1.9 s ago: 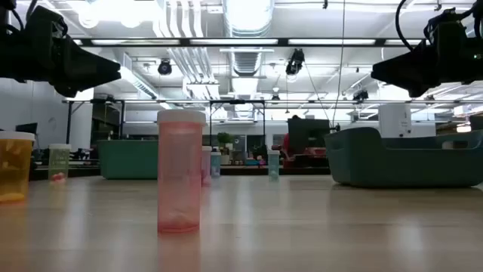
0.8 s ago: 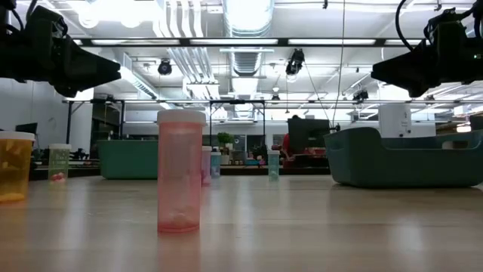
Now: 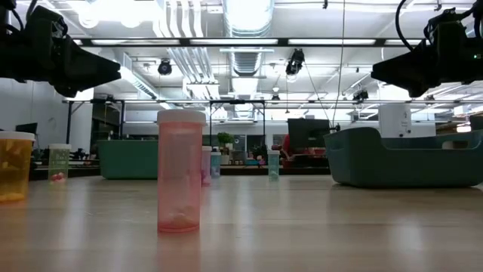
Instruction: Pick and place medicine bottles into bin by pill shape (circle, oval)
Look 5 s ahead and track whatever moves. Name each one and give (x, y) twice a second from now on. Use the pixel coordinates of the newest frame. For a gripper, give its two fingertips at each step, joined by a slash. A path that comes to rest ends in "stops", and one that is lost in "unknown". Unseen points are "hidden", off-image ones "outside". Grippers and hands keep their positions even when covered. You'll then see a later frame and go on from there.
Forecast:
robot's left gripper: (118, 78)/(117, 73) (118, 77)/(117, 72) (118, 53)/(115, 34) (110, 44)/(110, 27) (115, 36)/(117, 19) (139, 10)/outside outside (153, 46)/(161, 33) (90, 89)/(103, 88) (54, 127)/(69, 130) (60, 136)/(74, 139)
robot's right gripper: (376, 79)/(374, 84) (375, 77)/(374, 86) (374, 76)/(374, 88) (373, 75)/(374, 86) (378, 37)/(378, 47) (383, 11)/(384, 21) (379, 14)/(380, 22) stops

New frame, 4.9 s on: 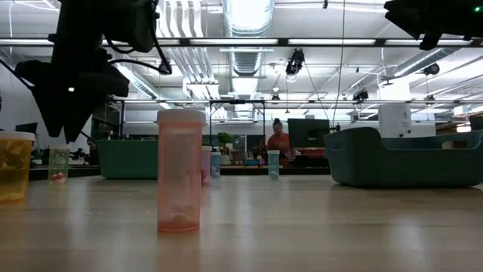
green pill bottle with white cap: (59, 163) (67, 154) (75, 146) (100, 136) (149, 125) hidden hidden hidden hidden hidden (163, 175)
robot's left gripper: (57, 134)/(71, 137) (58, 144)/(73, 147) (60, 145)/(68, 147) (124, 94)/(131, 92) (162, 100)/(164, 100) (166, 107)/(166, 107) (181, 138)/(174, 139) (184, 170)/(173, 176) (182, 166)/(169, 173) (176, 171)/(160, 178) (171, 176)/(162, 179)

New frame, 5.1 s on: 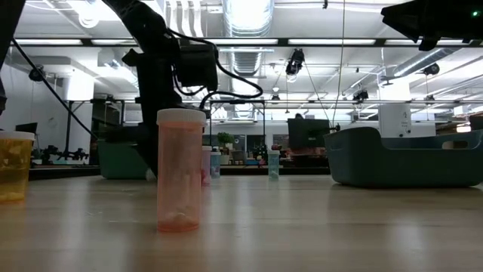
green pill bottle with white cap: (163, 175) hidden (165, 118) hidden hidden hidden hidden hidden hidden hidden hidden
robot's left gripper: (171, 175)/(165, 178) (181, 127)/(177, 128) (166, 116)/(164, 117) (163, 149)/(160, 150) (166, 153)/(164, 154) (168, 148)/(164, 151) (194, 81)/(194, 81) (201, 37)/(200, 34) (195, 22)/(196, 20) (181, 4)/(183, 2) (177, 8)/(178, 6)
robot's right gripper: (376, 22)/(377, 28) (375, 23)/(377, 28) (375, 23)/(377, 28) (375, 25)/(376, 30) (375, 25)/(376, 30) (375, 25)/(376, 30) (375, 25)/(376, 31) (369, 28)/(370, 37) (343, 18)/(345, 28) (305, 21)/(310, 31) (289, 61)/(297, 67)

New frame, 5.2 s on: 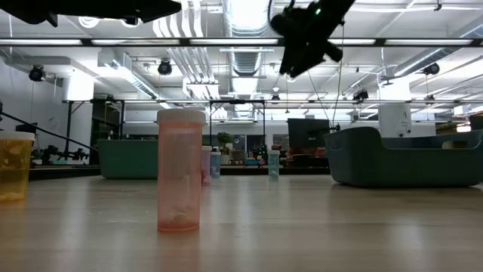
light blue pill bottle with white cap: (273, 165) (273, 165) (273, 165) (273, 165) (273, 165) (273, 165) (272, 162) (288, 129) (312, 98) (358, 104) (405, 136)
robot's left gripper: (176, 6)/(178, 5) (176, 7)/(177, 5) (175, 10)/(177, 9) (175, 14)/(177, 14) stops
robot's right gripper: (281, 77)/(290, 80) (282, 107)/(291, 109) (278, 118)/(289, 119) (266, 130)/(279, 132) (263, 148)/(276, 150) (265, 154)/(276, 155) (267, 154)/(275, 155) (268, 111)/(276, 114) (311, 82)/(318, 86) (351, 91)/(359, 94) (395, 126)/(403, 127)

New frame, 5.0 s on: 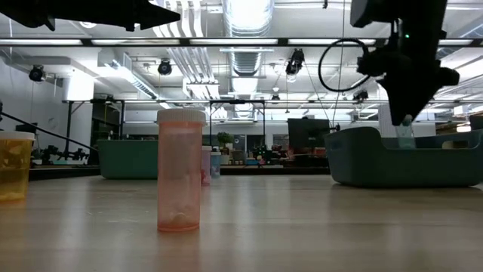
light blue pill bottle with white cap: (405, 136) (414, 150) (418, 162) stops
robot's right gripper: (395, 126)/(403, 127) (405, 138)/(413, 138) (408, 147)/(416, 147) (406, 147)/(415, 147) (405, 147)/(417, 147) (400, 129)/(414, 129) (357, 94)/(372, 97) (335, 96)/(350, 99) (333, 116)/(348, 115) (333, 136)/(347, 134) (331, 147)/(344, 145)

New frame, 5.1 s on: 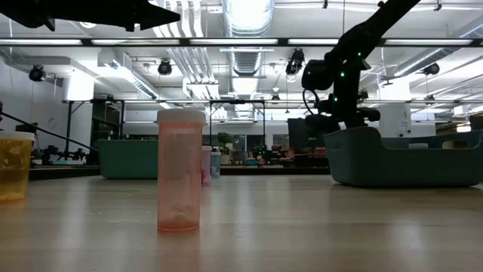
pale pink pill bottle with white cap: hidden hidden hidden hidden hidden (272, 78) (267, 68) (266, 72) (266, 71) (266, 69) (266, 67)
robot's left gripper: (175, 15)/(177, 15) (175, 15)/(177, 15) (175, 15)/(177, 15) (175, 15)/(177, 15) (175, 16)/(177, 15) (191, 35)/(193, 32) (221, 43)/(224, 40) (248, 58)/(254, 57) (252, 72)/(261, 74) (253, 72)/(259, 73) (249, 53)/(253, 52)
robot's right gripper: (332, 150)/(345, 147) (334, 159)/(348, 156) (337, 159)/(345, 157) (325, 128)/(333, 128) (287, 90)/(293, 97) (274, 64)/(276, 74) (271, 57)/(272, 68) (269, 61)/(271, 72) (269, 60)/(271, 72) (269, 61)/(271, 73) (275, 32)/(275, 54)

